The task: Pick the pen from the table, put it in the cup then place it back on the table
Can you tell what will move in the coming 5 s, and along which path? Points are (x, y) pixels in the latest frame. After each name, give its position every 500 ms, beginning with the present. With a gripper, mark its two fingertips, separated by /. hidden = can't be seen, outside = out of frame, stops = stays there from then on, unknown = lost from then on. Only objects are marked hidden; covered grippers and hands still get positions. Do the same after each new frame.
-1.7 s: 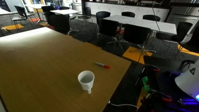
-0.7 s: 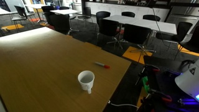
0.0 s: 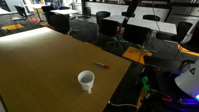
gray marker with red cap: (102, 65) (102, 65) (102, 65) (102, 65) (102, 65) (102, 65) (102, 65) (102, 65) (103, 65) (105, 59) (105, 51)
gripper: (126, 18)/(124, 23) (118, 32)/(115, 37) (116, 41)/(111, 47) (116, 42)/(111, 48) (113, 52)/(108, 57) (106, 56)/(102, 62) (104, 60)/(101, 67) (103, 63)/(101, 66) (102, 64)/(101, 65) (104, 59)/(103, 60) (104, 50)/(103, 51)

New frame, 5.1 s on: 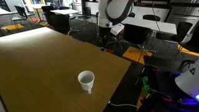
gray marker with red cap: (105, 50) (100, 49) (96, 49) (91, 48) (88, 47) (92, 48) (83, 47) (74, 47) (73, 49) (77, 54) (79, 57)
gripper: (103, 49)/(102, 50) (101, 46)/(100, 47) (98, 47)/(97, 48) (90, 48)/(89, 49) (87, 48)/(87, 48) (90, 48)/(91, 49) (89, 49)/(90, 49) (74, 49)/(76, 49) (72, 51)/(75, 52) (75, 55)/(79, 56) (78, 59)/(81, 60)

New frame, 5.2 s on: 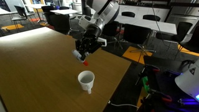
gray marker with red cap: (80, 57) (82, 62) (85, 69) (84, 71) (82, 71) (85, 79) (85, 82) stops
gripper: (78, 59)/(82, 60) (81, 64)/(84, 65) (84, 70)/(87, 71) (82, 73)/(85, 74) (80, 72)/(84, 73) (82, 74)/(87, 75) (79, 70)/(92, 74) (79, 65)/(95, 69) (80, 61)/(96, 65) (80, 63)/(96, 68) (80, 69)/(95, 73)

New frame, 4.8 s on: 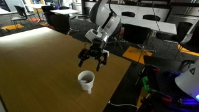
gray marker with red cap: (84, 82) (84, 82) (84, 82) (84, 82) (84, 82) (84, 81) (84, 79) (83, 75) (84, 69) (88, 62) (96, 57)
gripper: (80, 67)/(96, 71) (79, 72)/(93, 76) (75, 75)/(88, 80) (75, 79)/(88, 83) (77, 83)/(85, 86) (78, 84)/(82, 85) (78, 83)/(82, 84) (77, 78)/(80, 79) (78, 71)/(81, 72) (82, 63)/(85, 64) (90, 57)/(94, 58)

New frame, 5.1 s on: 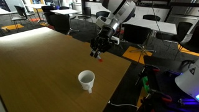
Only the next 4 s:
gray marker with red cap: (97, 56) (101, 54) (104, 56) (105, 58) (104, 57) (100, 59) (99, 62) (98, 64) (98, 64)
gripper: (92, 56)/(95, 57) (96, 54)/(98, 56) (97, 56)/(99, 58) (98, 59)/(99, 60) (97, 57)/(98, 58) (94, 59)/(94, 60) (93, 60)/(94, 63) (92, 53)/(95, 59) (94, 43)/(97, 49)

